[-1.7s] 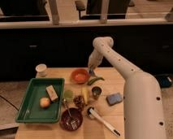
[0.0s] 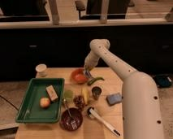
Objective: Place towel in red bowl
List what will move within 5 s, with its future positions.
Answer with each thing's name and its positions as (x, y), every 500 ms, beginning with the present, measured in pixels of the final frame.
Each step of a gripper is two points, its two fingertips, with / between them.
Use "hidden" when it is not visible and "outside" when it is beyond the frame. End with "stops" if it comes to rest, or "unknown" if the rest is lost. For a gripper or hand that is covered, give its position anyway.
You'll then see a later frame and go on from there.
small blue-grey towel: (88, 74) (85, 74) (84, 75) (84, 75) (83, 77) (82, 78) stops
robot's right gripper: (85, 73)/(84, 73) (83, 75)/(82, 74) (82, 76)/(81, 75) (86, 77)/(76, 73) (88, 78)/(74, 72) stops

